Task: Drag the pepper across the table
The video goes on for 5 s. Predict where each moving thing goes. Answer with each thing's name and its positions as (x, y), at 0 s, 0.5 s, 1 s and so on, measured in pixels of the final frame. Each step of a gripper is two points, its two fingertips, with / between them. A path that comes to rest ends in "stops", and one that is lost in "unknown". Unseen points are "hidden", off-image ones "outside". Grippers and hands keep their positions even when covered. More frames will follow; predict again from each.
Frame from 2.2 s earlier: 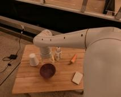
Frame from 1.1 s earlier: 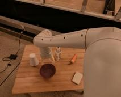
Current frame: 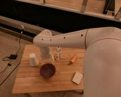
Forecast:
robot's right gripper: (43, 64)/(55, 63) (43, 64)/(55, 63) (43, 64)/(55, 63) (46, 64)/(57, 62) (52, 61)/(63, 60) (59, 61)/(70, 62) (63, 63)/(73, 64) (65, 62)/(75, 64) (66, 63)/(76, 64) (66, 63)/(76, 64) (67, 64)/(76, 65)

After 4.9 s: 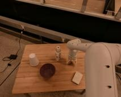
orange pepper: (73, 59) (73, 59) (73, 59) (72, 59) (72, 60) (74, 61) (78, 63) (82, 66) (86, 68) (94, 73) (101, 78)
robot's right gripper: (67, 64)/(76, 65) (67, 64)/(76, 65) (69, 64)/(74, 65) (71, 65)/(72, 65) (73, 65)/(74, 65) (77, 67)/(78, 67) (81, 70)/(82, 70) (85, 72)/(86, 73) (89, 75)/(90, 76) (96, 80)/(97, 81) (103, 86)/(103, 87)

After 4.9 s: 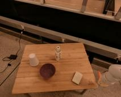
orange pepper: (99, 77) (106, 82) (106, 82) (102, 89) (98, 94) (95, 96) stops
robot's right gripper: (102, 85)/(102, 86) (105, 88)/(108, 91) (100, 84)/(112, 95) (99, 83)/(113, 95) (95, 78)/(110, 88) (82, 71)/(98, 76) (69, 68)/(84, 69) (63, 66)/(78, 65) stops

